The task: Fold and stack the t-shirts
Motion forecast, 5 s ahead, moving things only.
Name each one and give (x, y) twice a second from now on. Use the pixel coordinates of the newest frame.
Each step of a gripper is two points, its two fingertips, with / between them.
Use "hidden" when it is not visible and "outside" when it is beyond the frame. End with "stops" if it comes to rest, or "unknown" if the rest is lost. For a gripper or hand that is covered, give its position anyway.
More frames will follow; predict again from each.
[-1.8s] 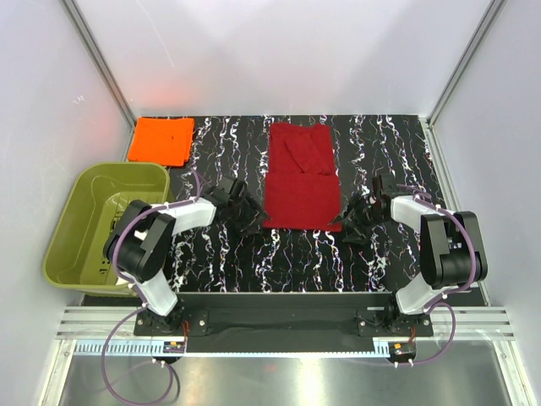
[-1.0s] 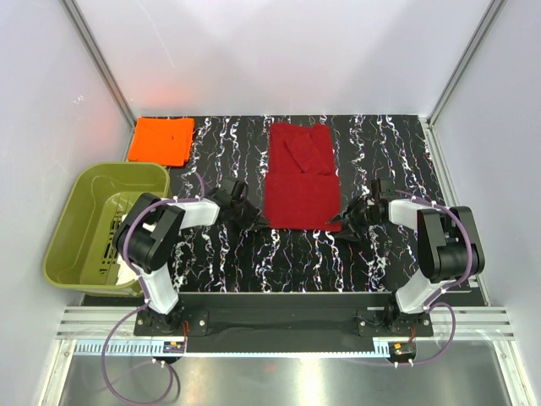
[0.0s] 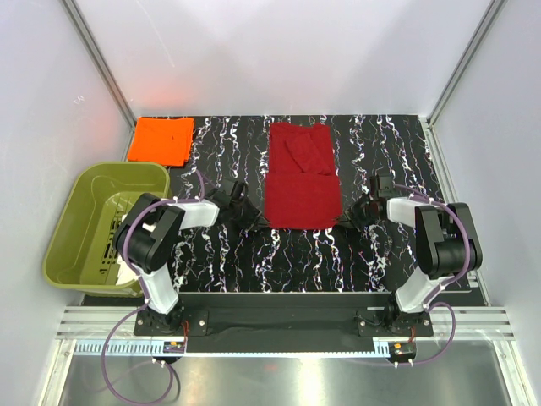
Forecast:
dark red t-shirt: (302, 178) (298, 205) (298, 211) (297, 184) (300, 172) (295, 181) (283, 201) (271, 215) stops
left gripper: (270, 223)/(267, 227) (265, 255)/(261, 258) (264, 253)/(261, 256) (263, 186)/(260, 189) (267, 173)/(264, 175) (254, 205)/(251, 208) (232, 221)/(227, 224) (214, 218)/(191, 219) (213, 245)/(193, 259) (231, 243)/(211, 261) (236, 221)/(208, 232)
right gripper: (335, 220)/(337, 224) (335, 248)/(337, 253) (336, 245)/(338, 249) (324, 181)/(327, 185) (328, 173)/(330, 176) (326, 213)/(329, 217) (297, 245)/(301, 250) (267, 264)/(284, 273) (297, 210)/(321, 218) (298, 201)/(321, 210) (287, 237)/(310, 246)

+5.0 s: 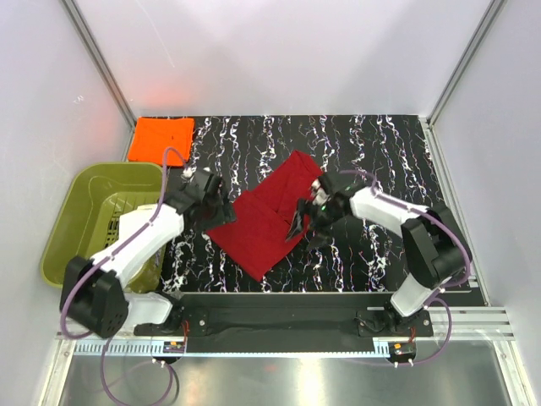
dark red t-shirt: (270, 215) (270, 215) (271, 214) (272, 212) (275, 208) (291, 209) (300, 210) stops
left gripper: (236, 219)/(208, 229) (232, 208)/(204, 213) (233, 210)/(206, 215) (239, 220)/(210, 230) (261, 234)/(237, 233) (294, 240)/(271, 240) (303, 234)/(279, 236) (271, 254)/(253, 263) (268, 259)/(252, 270) (269, 259)/(254, 269) (268, 261)/(257, 267)
right gripper: (286, 240)/(309, 250) (306, 219)/(324, 232) (316, 197)/(331, 211) (318, 176)/(333, 188) (329, 160)/(349, 175) (332, 188)/(355, 200) (337, 216)/(361, 232) (337, 249)/(354, 265) (336, 256)/(349, 269) (337, 256)/(348, 267) (336, 256)/(345, 266)

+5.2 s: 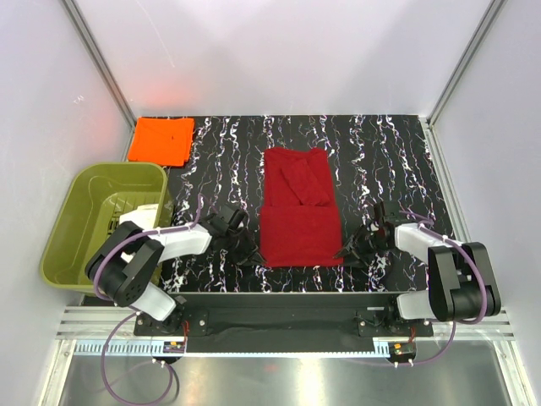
dark red t-shirt: (300, 210) (299, 217) (299, 231) (299, 221) (298, 209) (298, 203) (298, 198) (298, 195) stops
left gripper: (266, 261)/(260, 266) (264, 269)/(261, 272) (261, 280)/(258, 283) (263, 243)/(260, 246) (265, 207)/(262, 209) (269, 186)/(265, 189) (270, 175)/(267, 177) (269, 163)/(260, 168) (265, 150)/(251, 157) (283, 164)/(270, 168) (303, 193)/(289, 193)
right gripper: (335, 256)/(343, 265) (336, 265)/(340, 269) (336, 281)/(340, 284) (333, 248)/(337, 251) (330, 213)/(333, 215) (330, 192)/(333, 194) (331, 179)/(335, 181) (334, 164)/(343, 171) (342, 155)/(353, 165) (324, 167)/(331, 171) (320, 150)/(327, 158)

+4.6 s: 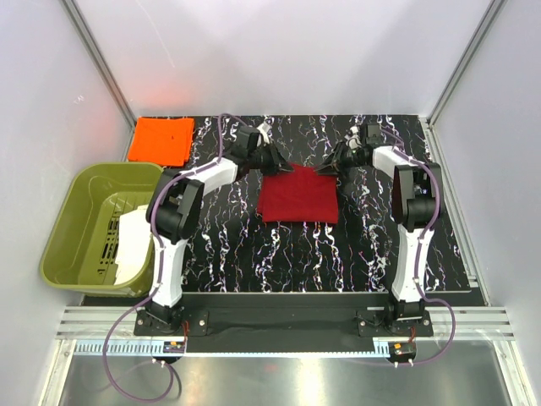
dark red t-shirt: (298, 193) (298, 193) (289, 199) (278, 207) (271, 213) stops
left gripper: (292, 170)/(279, 173) (308, 202)/(292, 201) (280, 210)/(263, 207) (252, 213)/(232, 210) (276, 204)/(247, 202) (306, 195)/(278, 198) (310, 192)/(285, 195) (310, 195)/(287, 197) (307, 199)/(287, 200) (302, 197)/(287, 197) (302, 191)/(288, 191)
right gripper: (315, 171)/(322, 174) (322, 141)/(330, 152) (319, 167)/(328, 176) (313, 199)/(323, 208) (312, 209)/(326, 219) (320, 198)/(334, 209) (320, 203)/(334, 214) (319, 205)/(330, 215) (314, 198)/(324, 207) (307, 197)/(315, 202) (302, 199)/(308, 203)

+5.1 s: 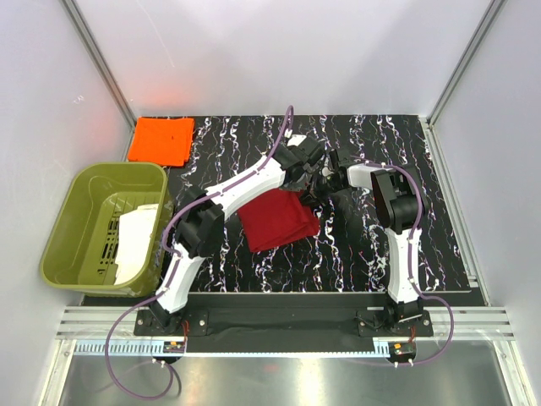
dark red t-shirt: (276, 214) (277, 214) (279, 214) (283, 214) (285, 213) (285, 213) (285, 220) (286, 229) stops
left gripper: (303, 189)/(288, 189) (303, 191)/(289, 191) (308, 193)/(293, 192) (310, 194)/(289, 192) (296, 195)/(273, 193) (272, 196)/(252, 194) (263, 217)/(244, 216) (276, 248)/(255, 248) (258, 198)/(235, 200) (262, 205)/(242, 202) (261, 205)/(248, 203)
right gripper: (301, 200)/(306, 204) (302, 199)/(306, 204) (307, 197)/(311, 201) (312, 196)/(320, 202) (316, 211)/(324, 218) (318, 237)/(324, 242) (315, 239)/(319, 244) (323, 212)/(329, 217) (321, 200)/(333, 207) (311, 197)/(324, 204) (311, 199)/(320, 204)

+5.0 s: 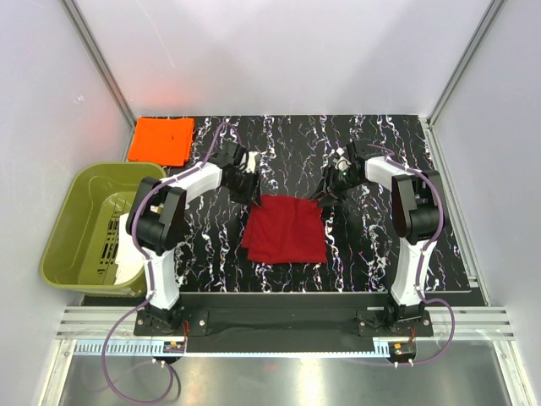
left gripper: (260, 205)/(249, 203) (255, 200)/(251, 200) (251, 200)/(247, 200) (252, 212)/(238, 212) (252, 224)/(234, 224) (253, 236)/(241, 235) (254, 247)/(248, 246) (257, 226)/(250, 225) (260, 202)/(252, 202) (262, 192)/(254, 192) (258, 195)/(254, 195)
right gripper: (311, 199)/(320, 204) (315, 202)/(319, 205) (322, 201)/(325, 204) (321, 204)/(332, 212) (320, 214)/(335, 223) (323, 233)/(333, 239) (325, 253)/(330, 255) (325, 233)/(330, 235) (325, 210)/(331, 213) (326, 200)/(331, 202) (329, 199)/(332, 201)

